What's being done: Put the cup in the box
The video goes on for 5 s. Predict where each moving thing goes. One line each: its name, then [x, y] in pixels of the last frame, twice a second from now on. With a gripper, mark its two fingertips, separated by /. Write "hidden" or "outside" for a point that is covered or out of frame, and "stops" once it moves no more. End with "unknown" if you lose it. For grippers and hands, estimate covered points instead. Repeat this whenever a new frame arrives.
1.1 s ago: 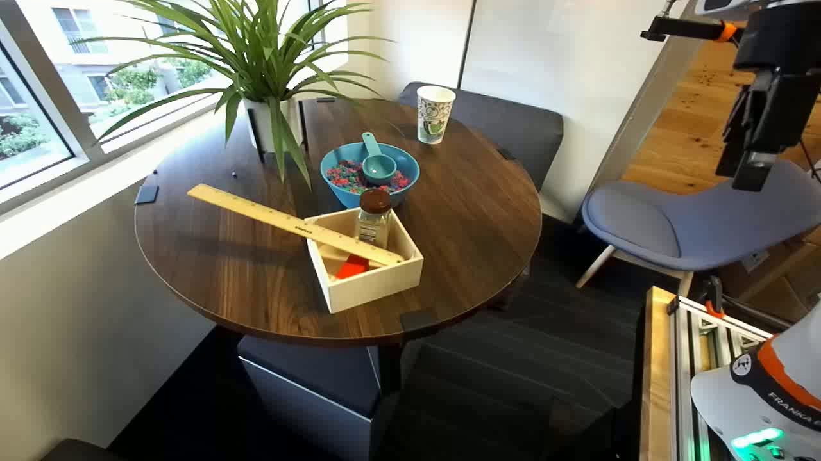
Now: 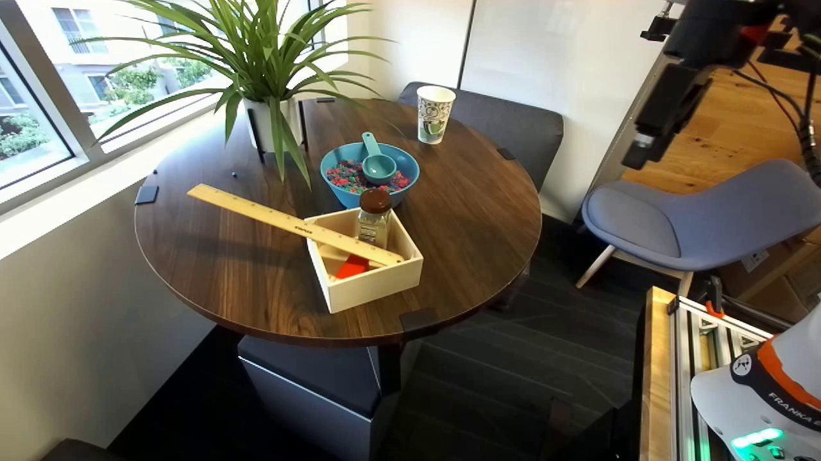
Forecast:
patterned white paper cup: [435, 114] [435, 114] [435, 114] [435, 114] [435, 114] [435, 114] [434, 114] [434, 110] [437, 89] [440, 67] [458, 51]
gripper: [651, 160]/[634, 169] [530, 121]/[487, 120] [480, 90]/[443, 88] [474, 86]/[439, 84] [445, 71]/[415, 69] [435, 90]/[410, 93] [425, 95]/[403, 102] [422, 106]/[412, 110] [422, 96]/[421, 97] [425, 58]/[425, 58] [449, 21]/[448, 20]

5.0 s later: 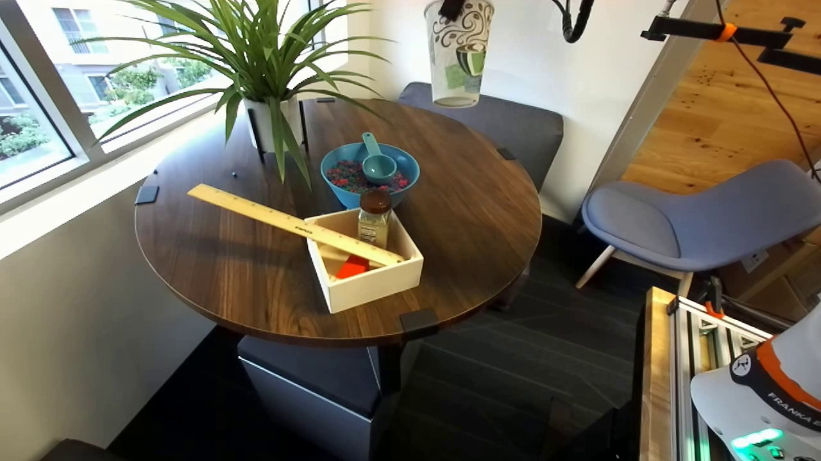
patterned white paper cup: [458, 51] [444, 52] [430, 53] [385, 116] [329, 179] [337, 184] [357, 207] [355, 220] [349, 223] [354, 228] [360, 230]
gripper: [449, 21]/[448, 20] [448, 18]/[448, 17] outside [402, 88]/[405, 89] [341, 174]/[343, 176] [336, 173]/[338, 175] [374, 211]/[376, 214] [357, 221]/[358, 224] [357, 233]/[359, 235] [369, 249]/[370, 251] [378, 253]/[379, 256]

